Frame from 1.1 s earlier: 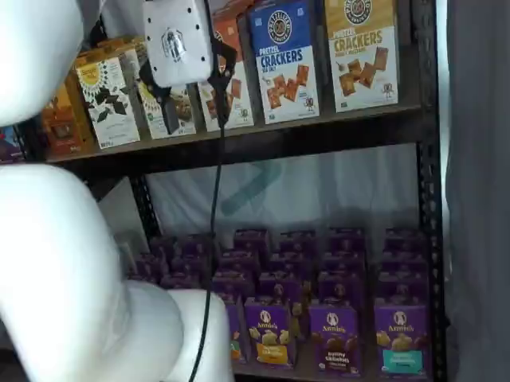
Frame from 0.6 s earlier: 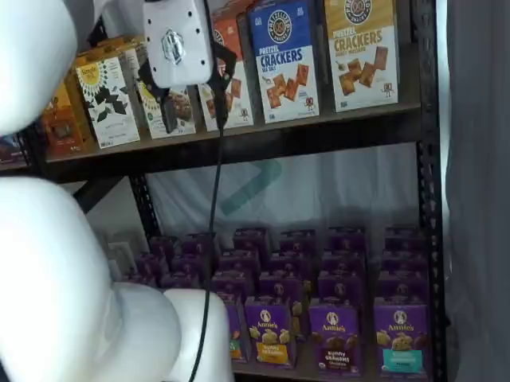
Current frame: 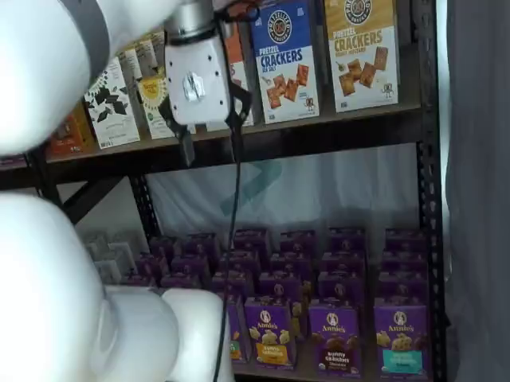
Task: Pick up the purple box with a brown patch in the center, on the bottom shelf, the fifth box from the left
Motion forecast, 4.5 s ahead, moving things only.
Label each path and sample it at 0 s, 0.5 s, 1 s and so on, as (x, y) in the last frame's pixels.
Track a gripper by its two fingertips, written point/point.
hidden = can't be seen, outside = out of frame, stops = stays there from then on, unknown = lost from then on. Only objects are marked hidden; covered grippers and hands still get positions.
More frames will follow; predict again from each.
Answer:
gripper: (191, 157)/(236, 154) (204, 204)/(246, 203) (219, 237)/(259, 237) (231, 261)/(270, 261) (241, 278)/(279, 278) (252, 296)/(288, 296) (259, 310)/(293, 309) (262, 311)/(296, 311) (276, 314)/(309, 314) (290, 313)/(321, 312)

